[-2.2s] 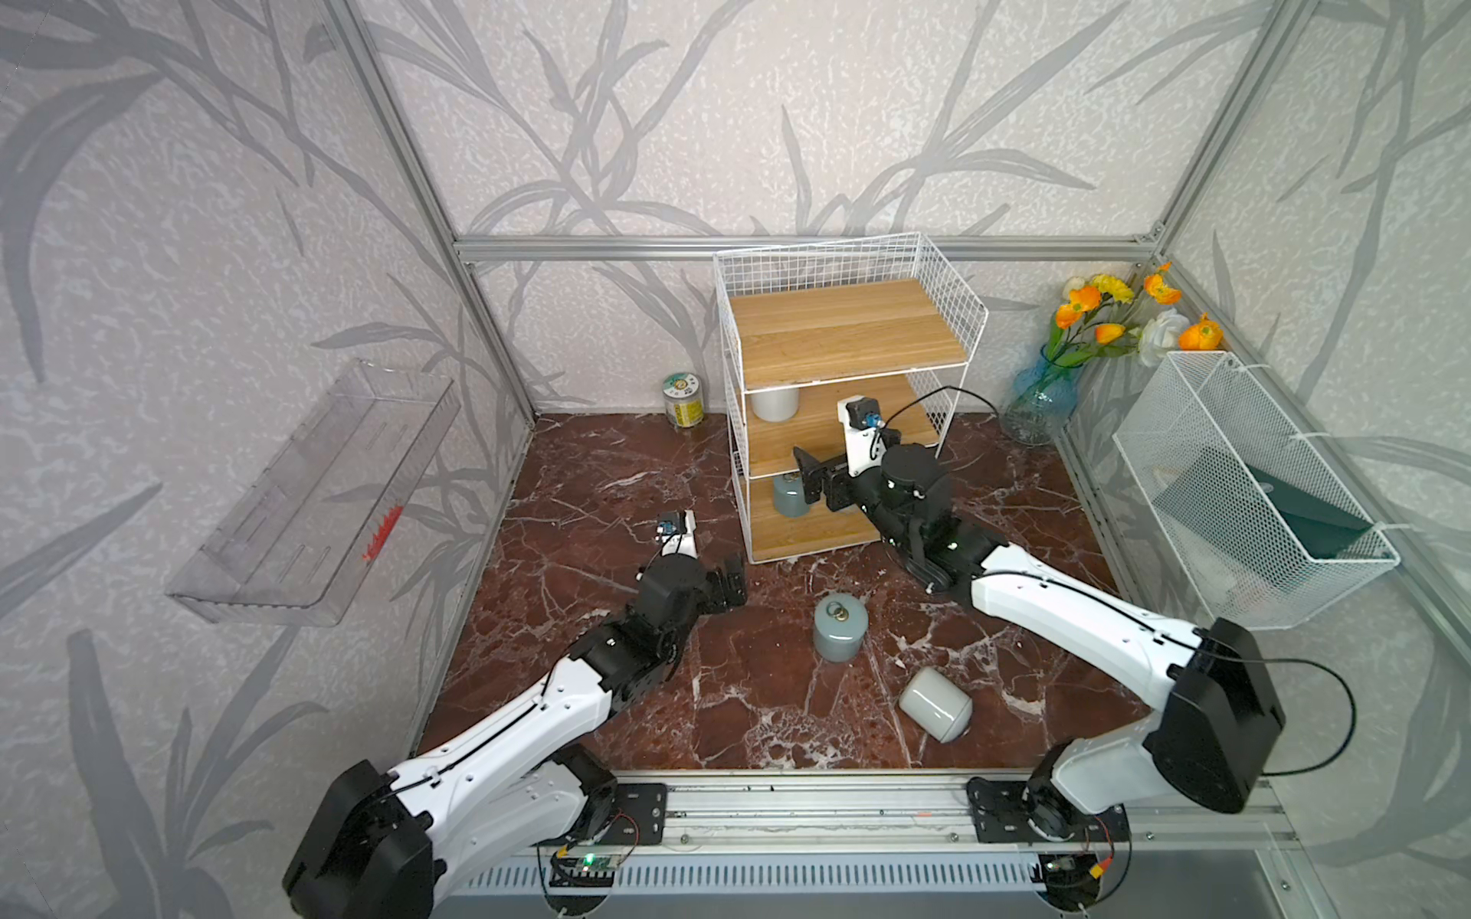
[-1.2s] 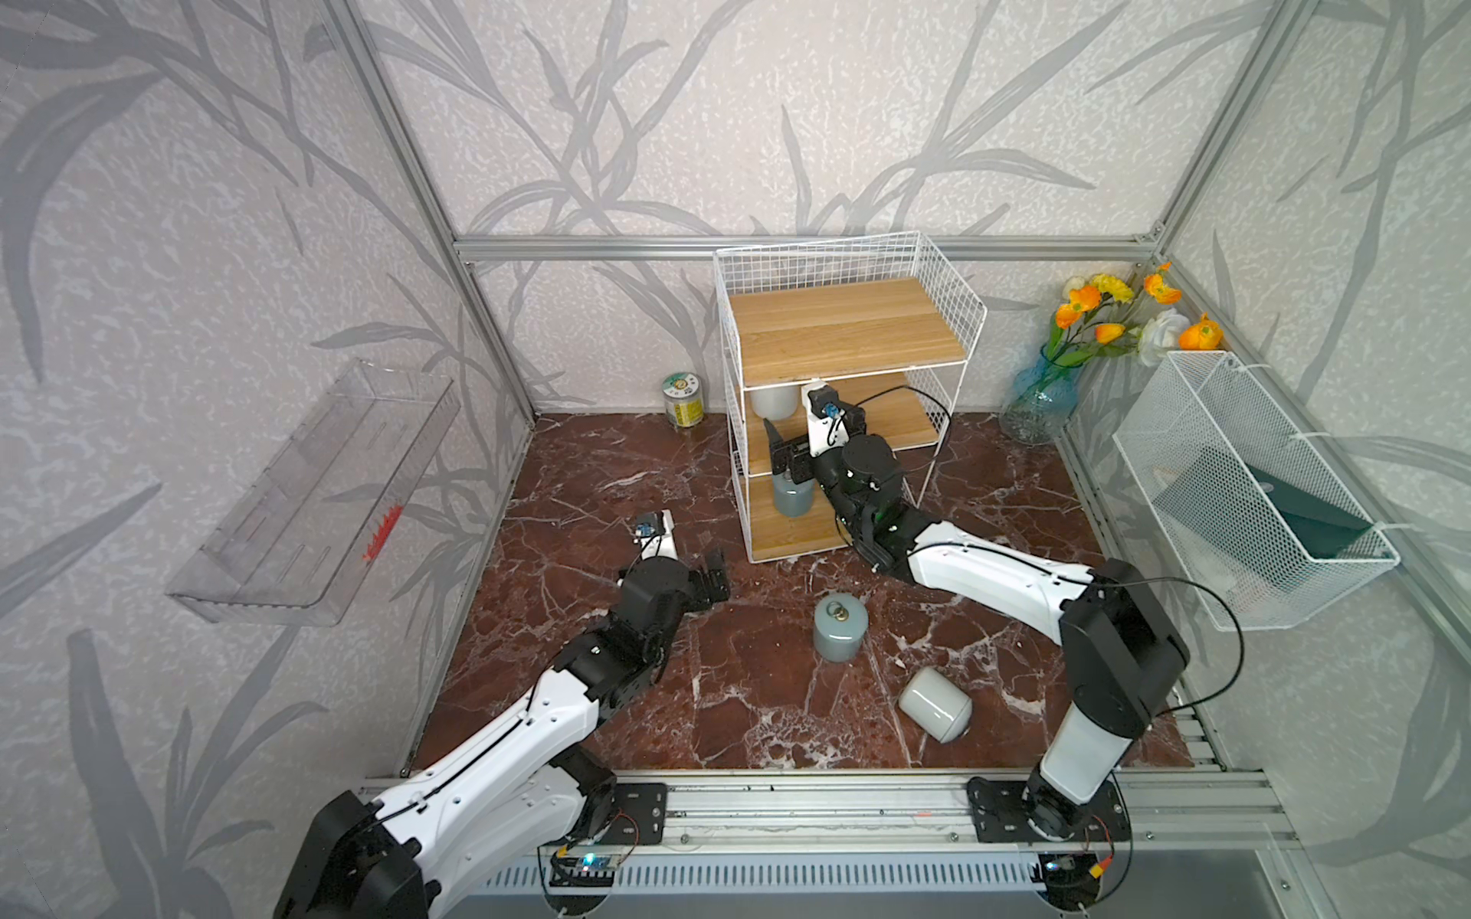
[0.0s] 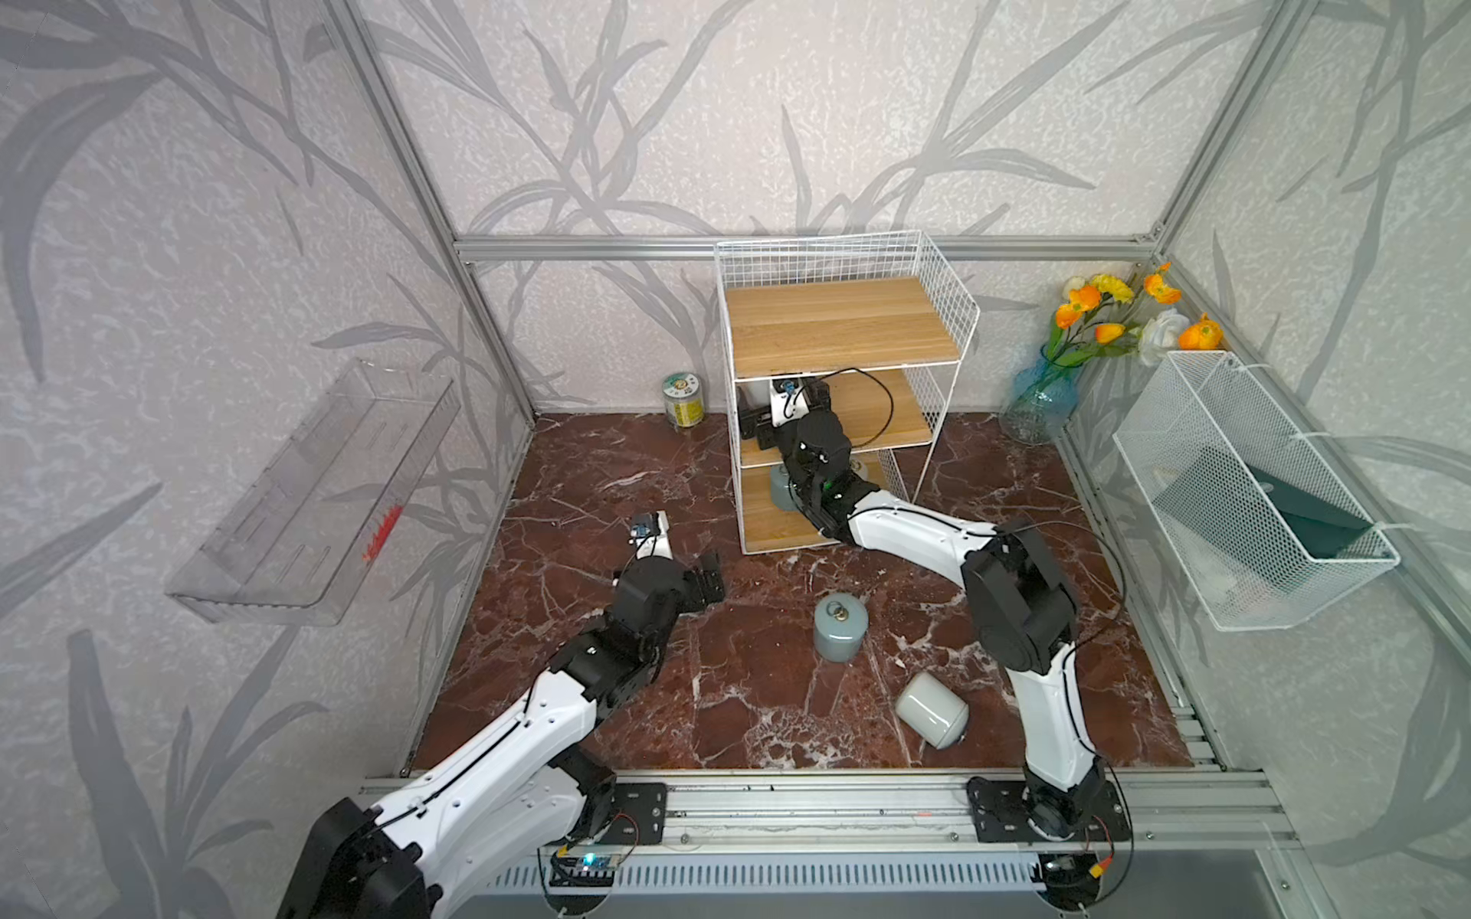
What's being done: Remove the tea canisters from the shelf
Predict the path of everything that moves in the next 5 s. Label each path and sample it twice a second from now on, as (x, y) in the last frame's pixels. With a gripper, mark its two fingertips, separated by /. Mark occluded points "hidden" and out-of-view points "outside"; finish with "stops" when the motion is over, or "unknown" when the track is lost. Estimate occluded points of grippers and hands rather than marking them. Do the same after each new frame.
robot's left gripper: (654, 557)/(714, 550) (655, 561)/(715, 554) (659, 562)/(718, 555) (664, 562)/(723, 556) (659, 564)/(717, 558) (660, 567)/(718, 560) (661, 568)/(719, 561) (662, 567)/(720, 560) (663, 566)/(721, 560) (667, 568)/(724, 562) (635, 497)/(690, 486)
robot's right gripper: (743, 387)/(800, 370) (746, 378)/(793, 366) (762, 384)/(805, 375) (757, 398)/(813, 384) (751, 381)/(807, 368) (740, 371)/(798, 358) (742, 372)/(800, 359) (743, 368)/(802, 357) (739, 360)/(791, 351) (762, 371)/(799, 364) (825, 392)/(864, 386)

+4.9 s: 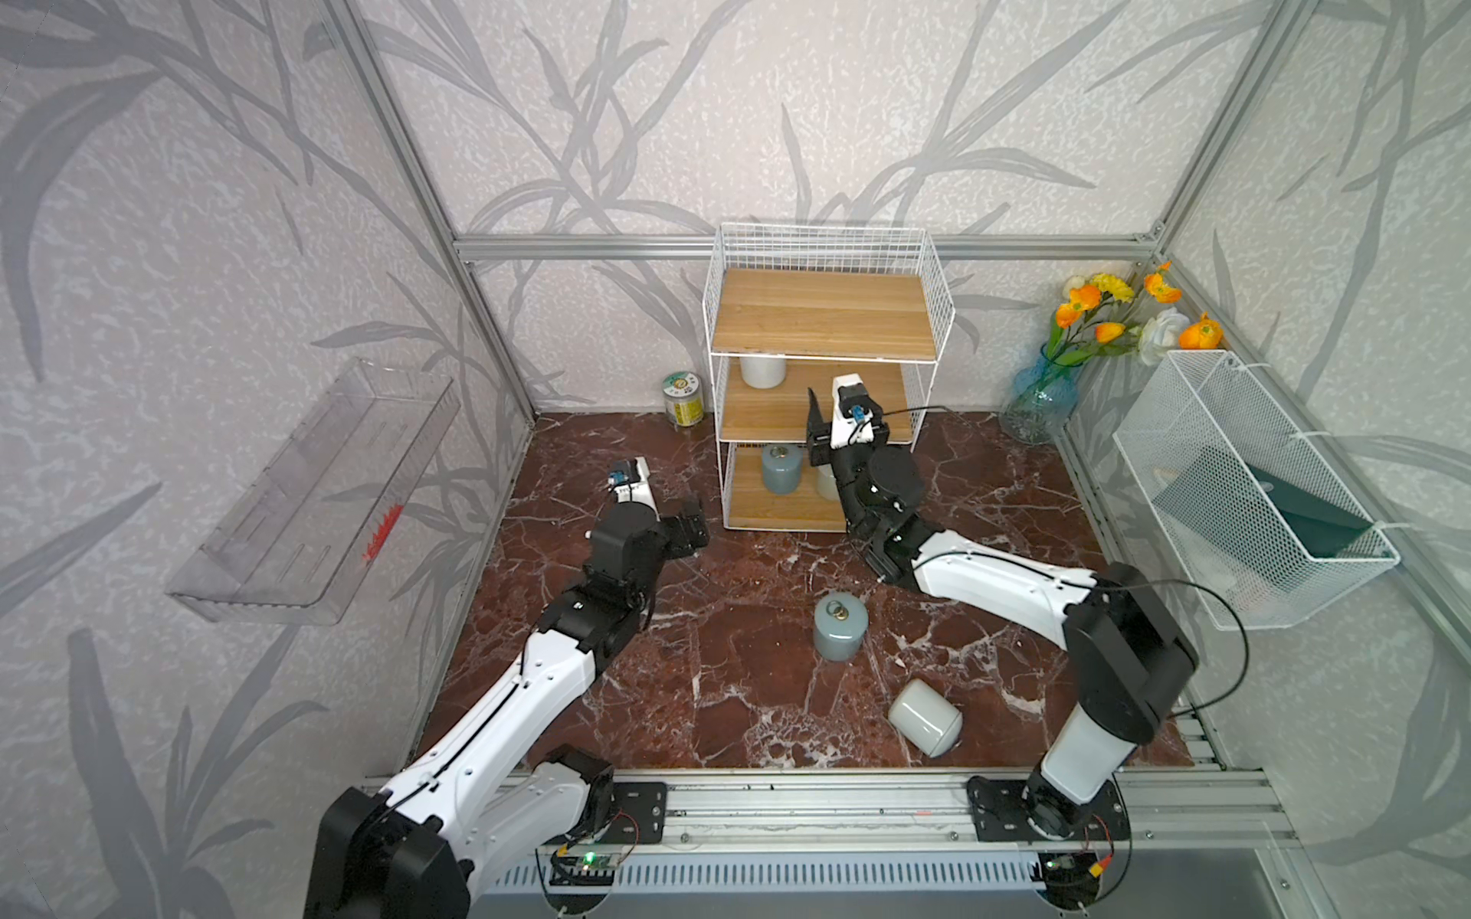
white wire shelf with wooden boards: (823, 370) (823, 370) (834, 372) (848, 372) (850, 372) (850, 372) (850, 372) (851, 372) (853, 372) (865, 372) (883, 372)
white tea canister: (763, 365) (763, 365) (768, 369) (777, 376) (779, 377) (779, 377) (779, 377) (779, 377) (782, 377) (799, 381) (819, 383)
small blue tea canister: (781, 469) (781, 469) (788, 471) (798, 475) (800, 476) (800, 476) (800, 476) (800, 476) (800, 476) (808, 475) (821, 474)
robot's left gripper: (643, 506)/(698, 496) (607, 427)/(646, 407) (660, 341)/(676, 325) (729, 336)/(733, 332) (739, 314)/(741, 311) (758, 337)/(761, 334) (756, 335)/(761, 332) (763, 326)/(769, 323) (766, 336)/(772, 334) (784, 348)/(789, 346) (808, 372)/(813, 371)
robot's right gripper: (813, 390)/(851, 383) (886, 397)/(920, 396) (907, 389)/(940, 389) (917, 392)/(949, 392) (916, 400)/(948, 400) (908, 408)/(939, 407) (893, 419)/(923, 416) (887, 423)/(917, 420) stops

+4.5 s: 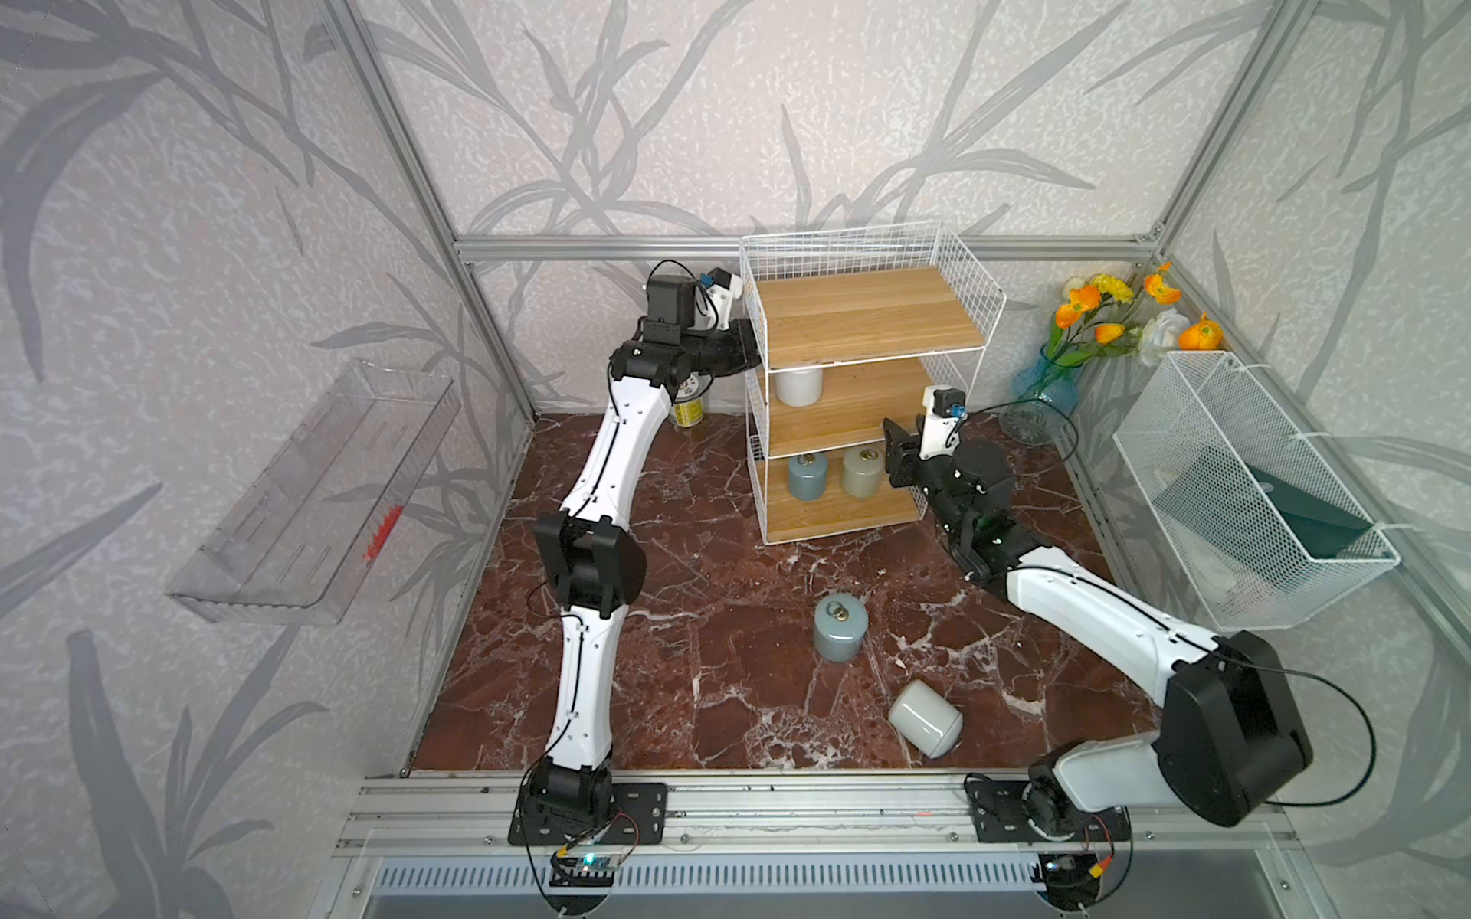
white wire shelf with wooden boards: (864, 372) (881, 372) (892, 373) stops
white tea canister: (798, 381) (818, 383) (829, 385) (828, 387) (824, 388) (823, 388) (827, 390) (838, 400) (867, 412) (835, 491) (750, 589)
small blue tea canister: (807, 476) (820, 474) (828, 474) stops
beige tea canister: (862, 469) hidden hidden hidden hidden hidden hidden hidden hidden (892, 473) (892, 473)
robot's left gripper: (781, 346)/(786, 344) (809, 371)/(813, 370) (810, 380)/(818, 378) (804, 379)/(817, 377) (804, 380)/(817, 379) (804, 382)/(817, 380) (805, 382)/(818, 381) (798, 378)/(823, 375) (788, 386)/(821, 381) (731, 418)/(779, 414) (612, 480)/(676, 470)
robot's right gripper: (885, 421)/(915, 418) (880, 423)/(911, 419) (838, 429)/(894, 413) (819, 407)/(876, 392) (798, 397)/(855, 382) (795, 377)/(854, 367) (805, 372)/(852, 365) (818, 395)/(866, 386) (839, 408)/(891, 394) (809, 493)/(859, 461) (719, 605)/(758, 566)

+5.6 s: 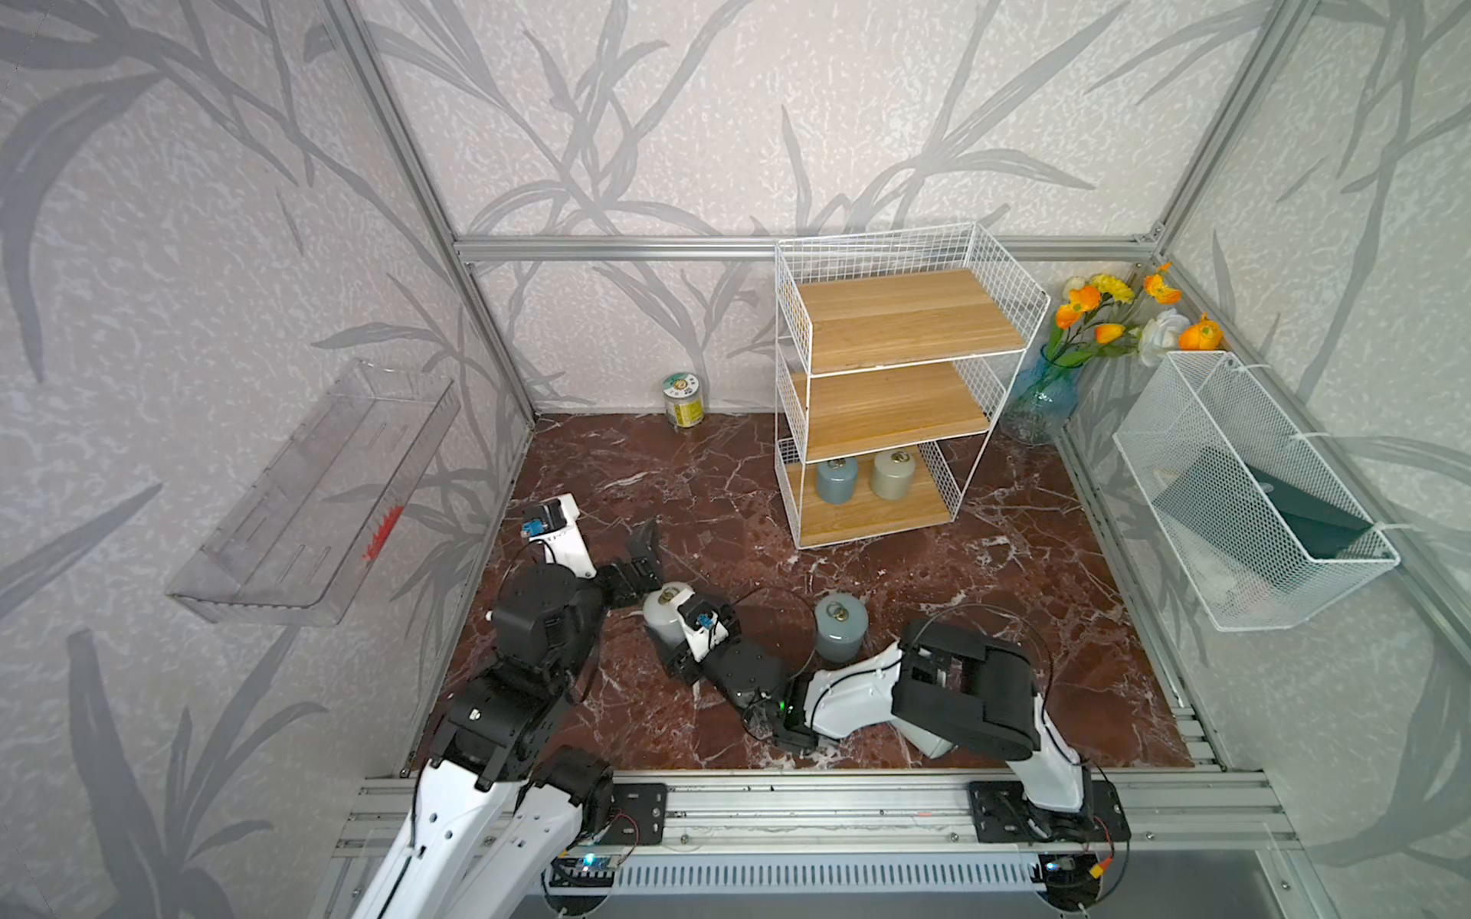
pale grey tea canister: (924, 717) (924, 717) (924, 717) (924, 717) (924, 717) (924, 717) (924, 717) (924, 717) (924, 717) (911, 720) (888, 722)
robot's left gripper: (589, 537)/(655, 524) (587, 554)/(651, 539) (595, 555)/(658, 540) (594, 560)/(656, 542) (591, 562)/(652, 545) (654, 546)/(708, 540) (744, 554)/(791, 567) (831, 647)/(869, 687) (878, 656)/(912, 691) (870, 643)/(901, 669) (824, 646)/(858, 668)
robot's right gripper: (648, 623)/(688, 590) (636, 611)/(677, 584) (643, 591)/(684, 569) (652, 623)/(699, 595) (660, 647)/(718, 605) (848, 548)/(919, 540) (937, 542)/(1003, 545) (993, 635)/(1051, 644) (983, 708)/(1021, 718) (956, 724)/(986, 731) (919, 703)/(947, 709)

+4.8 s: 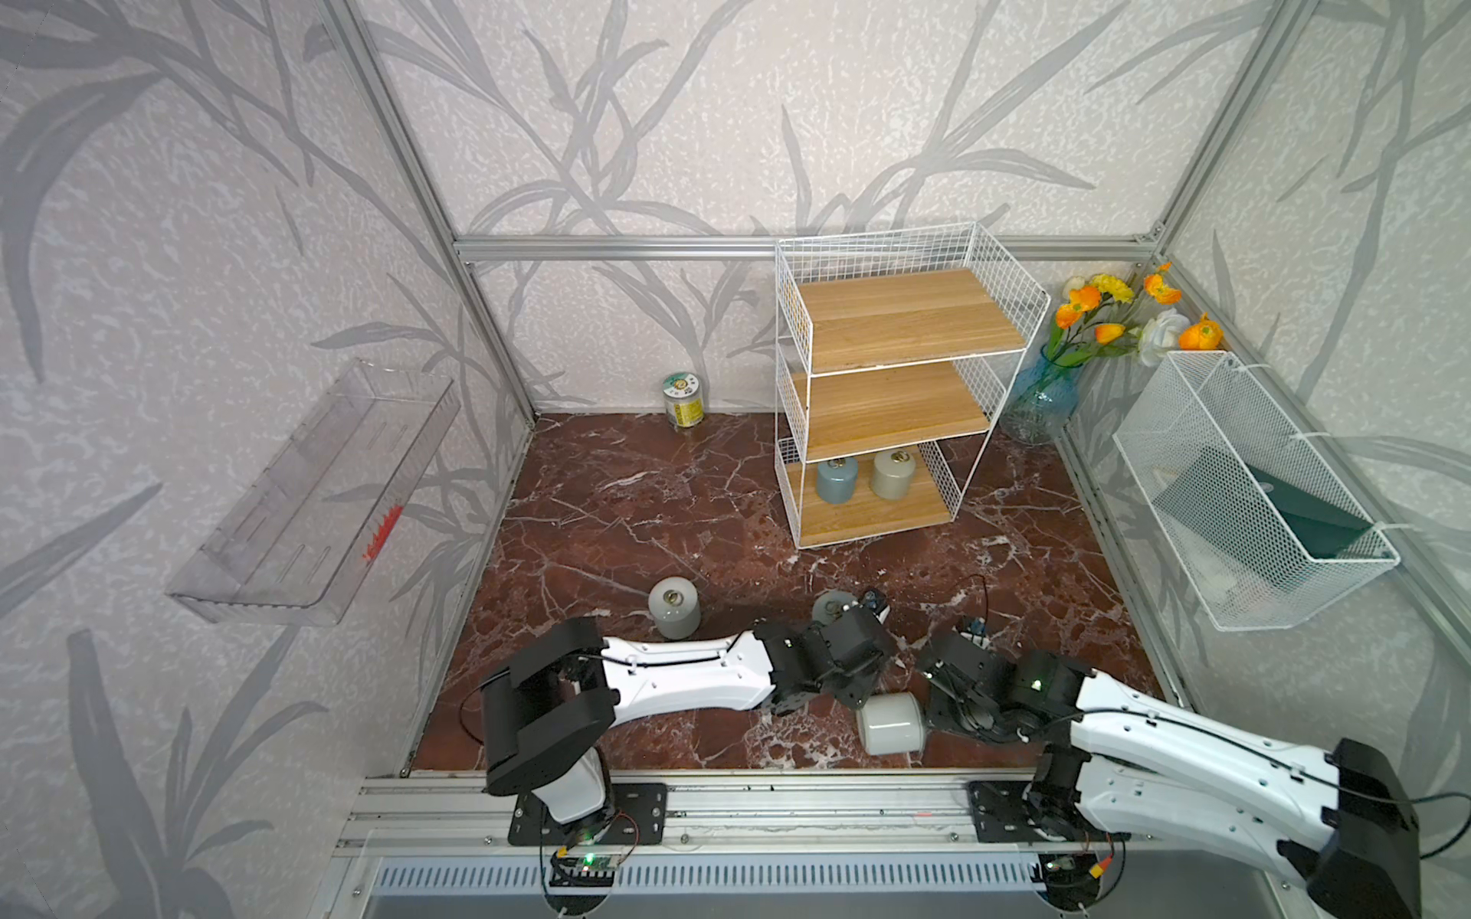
pale grey tea canister: (892, 724) (880, 719) (869, 698) (856, 683) stops
robot's left gripper: (842, 650)/(873, 672) (815, 668)/(841, 686) (823, 713)/(829, 717) (827, 683)/(829, 683) (824, 678)/(826, 679) (818, 678)/(820, 678) (827, 672)/(829, 672) (813, 661)/(815, 662) stops
robot's right gripper: (926, 709)/(955, 716) (917, 688)/(944, 695) (896, 672)/(926, 677) (870, 666)/(901, 668) (857, 658)/(886, 658) (846, 649)/(873, 649) (862, 646)/(902, 646) (877, 696)/(928, 686) (849, 708)/(894, 690) (845, 708)/(886, 690) (835, 709)/(868, 693)

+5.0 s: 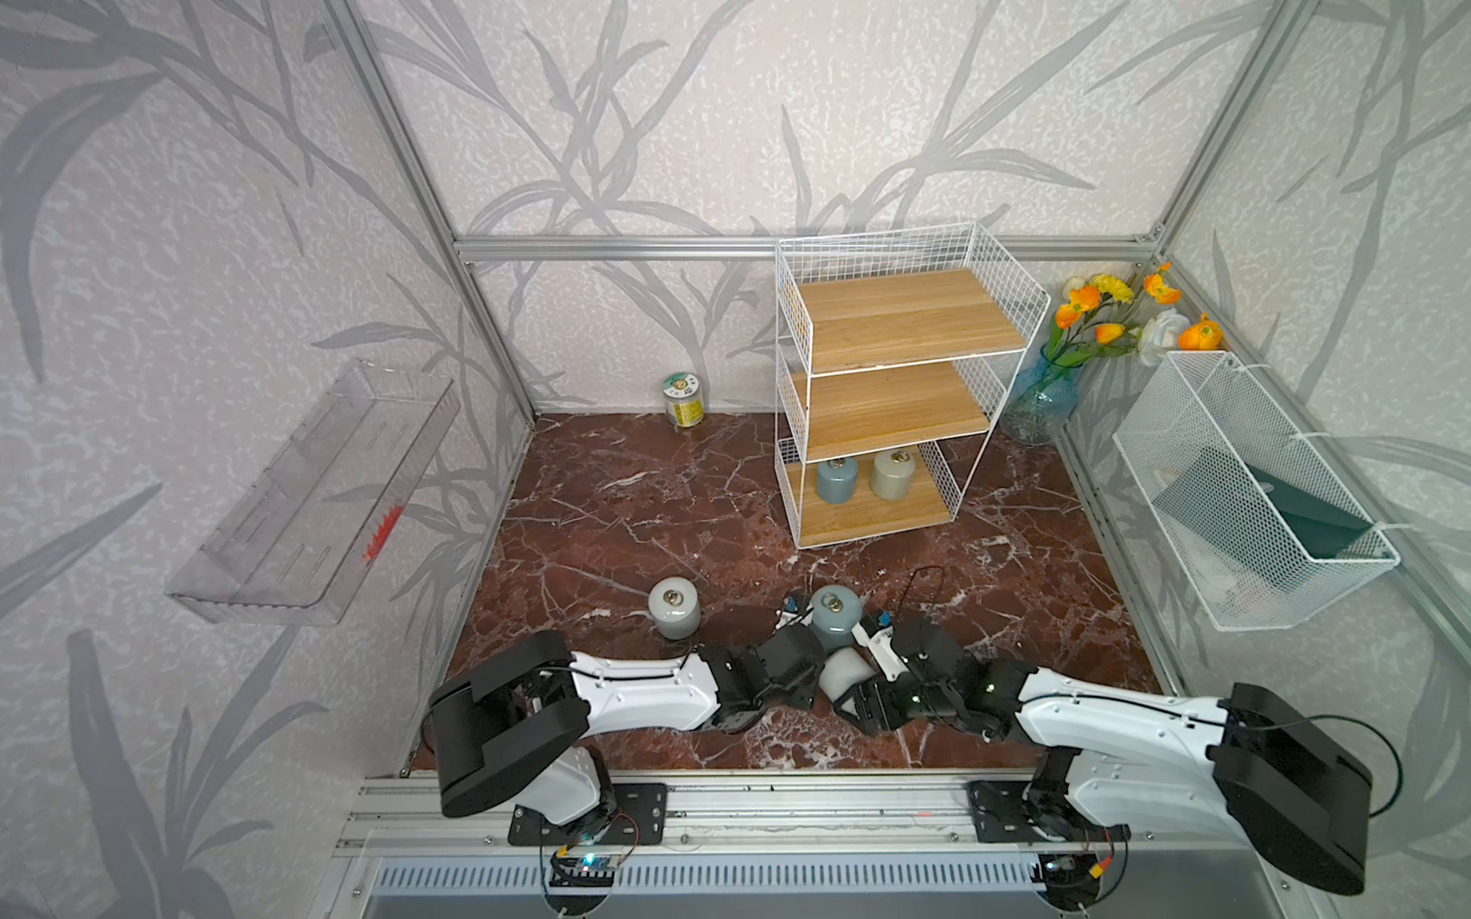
pale grey tea canister: (850, 682) (876, 655) (863, 658) (787, 700) (766, 685) (775, 656) (775, 638) (768, 633) (775, 631) (795, 630) (860, 680)
robot's left gripper: (805, 668)/(806, 668) (794, 666)/(795, 666) (758, 640)/(761, 640) (706, 630)/(710, 631) (693, 625)/(697, 626) (692, 625)/(697, 626) (691, 627)/(695, 628) (691, 627)/(695, 628) (690, 629)/(695, 630) (696, 630)/(712, 635) (711, 625)/(743, 637)
robot's right gripper: (836, 709)/(869, 693) (862, 686)/(900, 668) (864, 695)/(903, 667) (793, 738)/(824, 695) (765, 718)/(790, 673) (777, 680)/(799, 635) (782, 668)/(799, 621) (776, 670)/(792, 622) (765, 663)/(782, 618) (789, 666)/(816, 630) (847, 719)/(875, 680)

